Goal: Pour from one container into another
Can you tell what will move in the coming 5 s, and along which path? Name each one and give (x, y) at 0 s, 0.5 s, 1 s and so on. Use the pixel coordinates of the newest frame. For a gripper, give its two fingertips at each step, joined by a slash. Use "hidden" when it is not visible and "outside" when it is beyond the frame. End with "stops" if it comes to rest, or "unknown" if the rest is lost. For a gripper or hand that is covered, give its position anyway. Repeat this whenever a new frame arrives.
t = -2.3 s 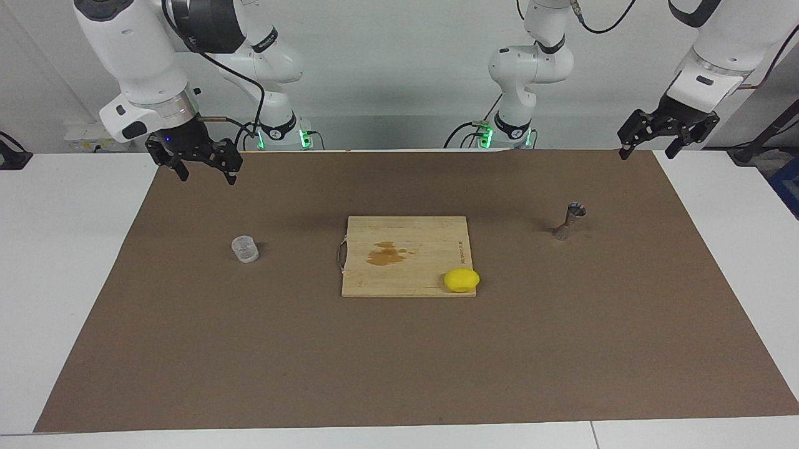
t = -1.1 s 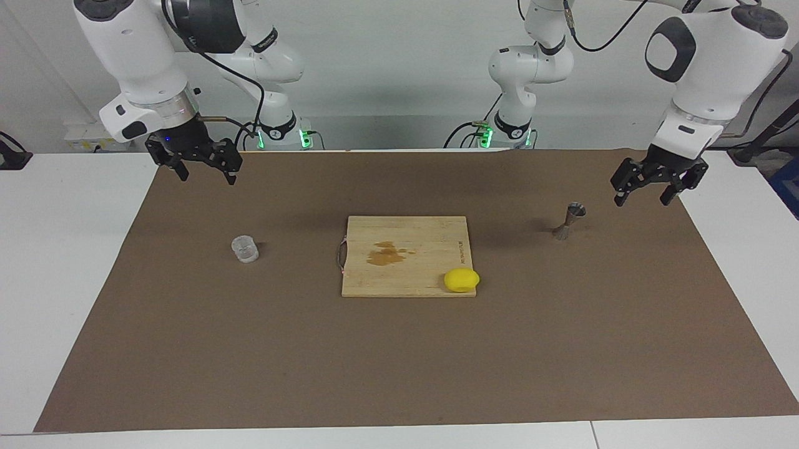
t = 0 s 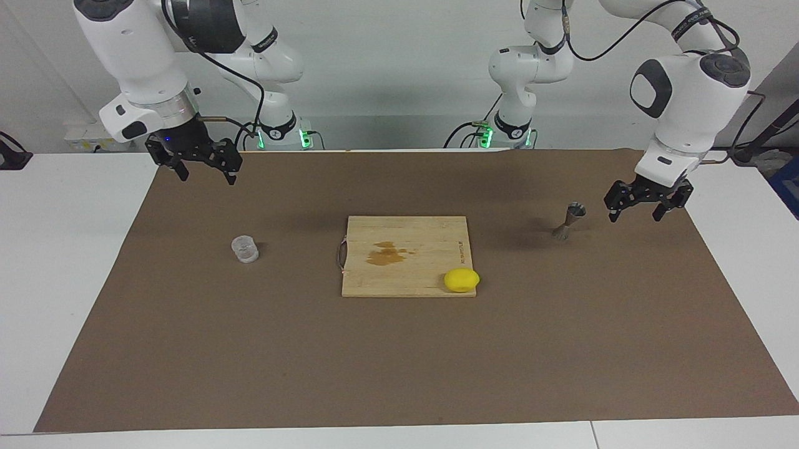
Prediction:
robot's left gripper: (614, 219)/(655, 218) (611, 203)/(649, 202) (629, 196)/(661, 203) (639, 191)/(656, 212) (646, 194)/(658, 226) (624, 198)/(635, 231) (605, 205)/(621, 233) (589, 200)/(602, 229) (574, 203)/(585, 232) (573, 203)/(584, 231) (572, 202)/(580, 227)

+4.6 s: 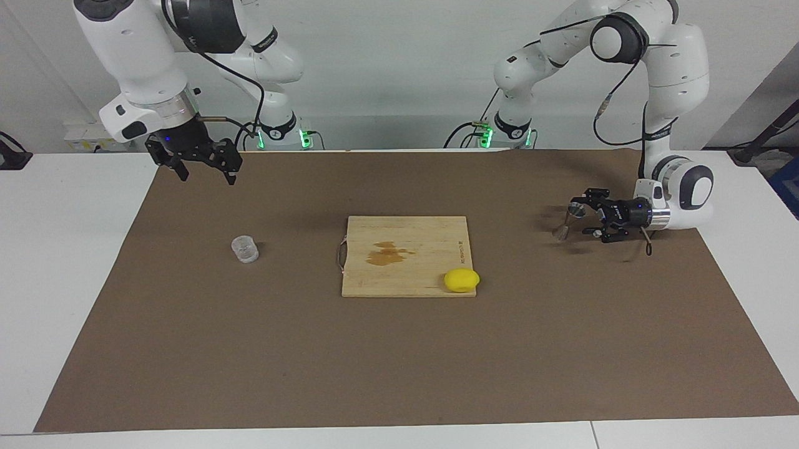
metal jigger: (569, 221) (569, 221) (569, 221) (569, 221) (569, 221) (569, 221) (570, 221) (571, 223) (566, 222) (547, 223) (527, 222)
robot's left gripper: (573, 202)/(584, 230) (572, 201)/(580, 226) (571, 203)/(578, 224) (570, 205)/(576, 222) (570, 206)/(575, 221) (570, 206)/(575, 221) (571, 206)/(576, 221) (574, 206)/(579, 221) (567, 204)/(572, 220) (550, 205)/(553, 221) (531, 204)/(534, 220)

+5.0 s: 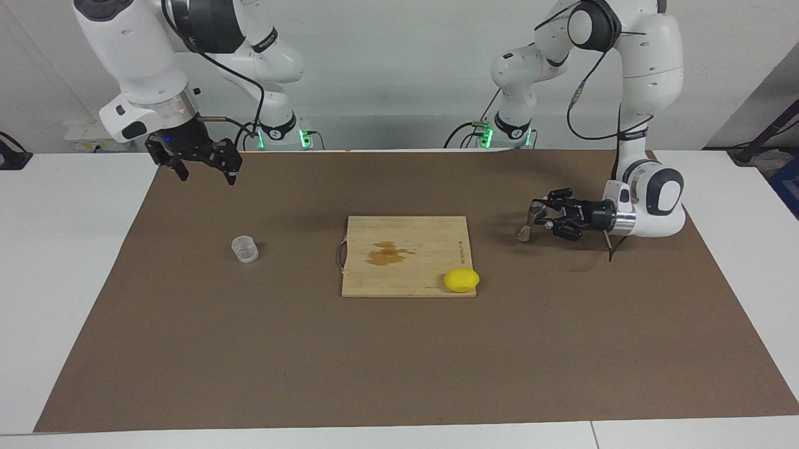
metal jigger: (531, 222) (492, 220) (456, 221) (421, 226) (396, 232) (387, 236) stops
robot's left gripper: (533, 204)/(536, 220) (496, 202)/(499, 219) (459, 202)/(463, 219) (415, 207)/(420, 224) (386, 215)/(394, 229) (377, 218)/(385, 233) (375, 223)/(383, 238) (375, 224)/(383, 239) (387, 224)/(403, 251) (415, 219)/(431, 244) (462, 212)/(476, 234)
robot's right gripper: (187, 177)/(231, 181) (187, 177)/(231, 181) (187, 177)/(231, 181) (177, 174)/(219, 181) (192, 180)/(215, 202) (199, 200)/(203, 230) (205, 228)/(201, 259) (228, 234)/(221, 264) (239, 237)/(231, 265) (245, 239)/(237, 265) (251, 240)/(244, 265)

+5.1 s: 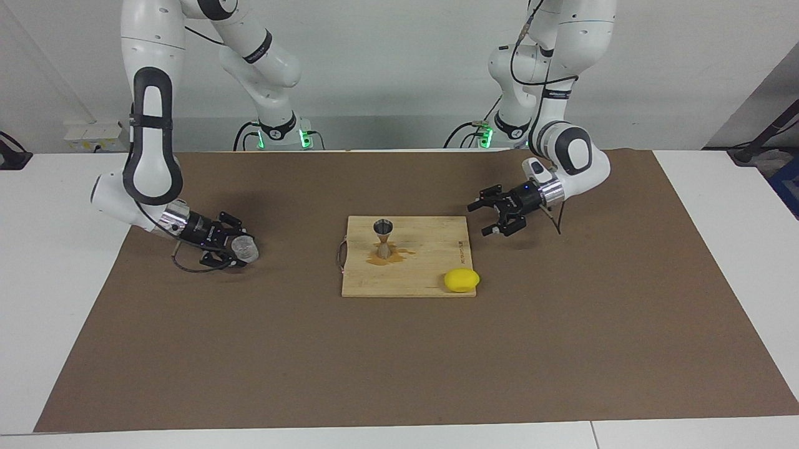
small clear cup: (245, 248) (247, 248) (268, 241) (296, 238) (324, 236) (352, 233) (352, 232) (354, 230) (363, 225) stops
robot's left gripper: (471, 211)/(485, 233) (521, 195)/(530, 219) (579, 169)/(587, 200) (601, 146)/(618, 178) (634, 132)/(661, 161) (609, 133)/(652, 149) (591, 142)/(636, 143) (595, 142)/(639, 141) (597, 142)/(641, 141) (597, 154)/(640, 154) (605, 164)/(647, 164)
robot's right gripper: (253, 241)/(246, 264) (255, 245)/(250, 260) (277, 237)/(273, 253) (307, 232)/(304, 249) (327, 233)/(323, 250) (352, 233)/(349, 250) (357, 228)/(358, 244) (359, 225)/(363, 240) (365, 222)/(370, 236) stops

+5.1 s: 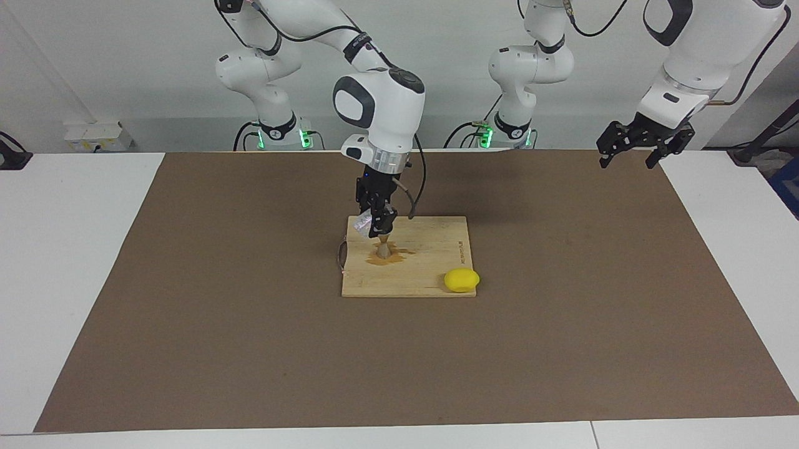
small clear cup: (367, 222) (363, 225) (360, 229) (353, 233) (322, 243) (283, 249) (267, 251) stops
robot's left gripper: (606, 164)/(648, 164) (603, 165)/(645, 165) (600, 174)/(642, 174) stops
robot's right gripper: (363, 223)/(372, 236) (360, 224)/(369, 237) (363, 225)/(368, 239) (358, 227)/(360, 244) (330, 242)/(329, 259) (287, 247)/(286, 264) (271, 249)/(271, 264) (266, 240)/(264, 269) (247, 237)/(245, 265) (243, 229)/(254, 253) (248, 227)/(277, 239)

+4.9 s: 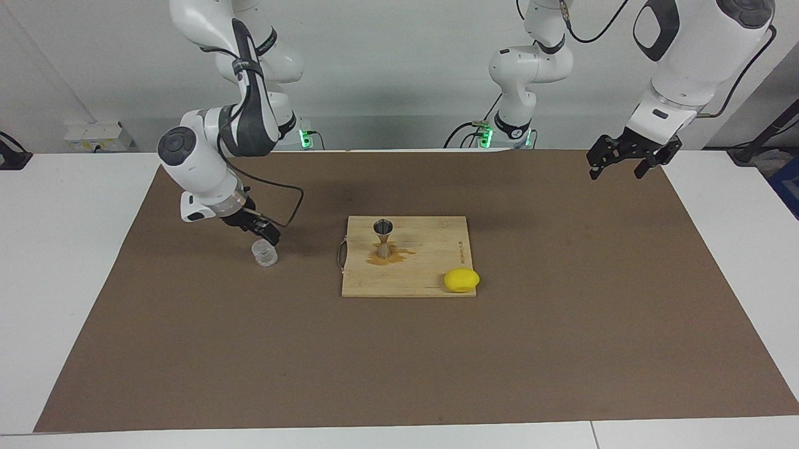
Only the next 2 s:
robot's right gripper: (248, 229)/(274, 243) (240, 207)/(276, 216) (210, 178)/(253, 184) stops

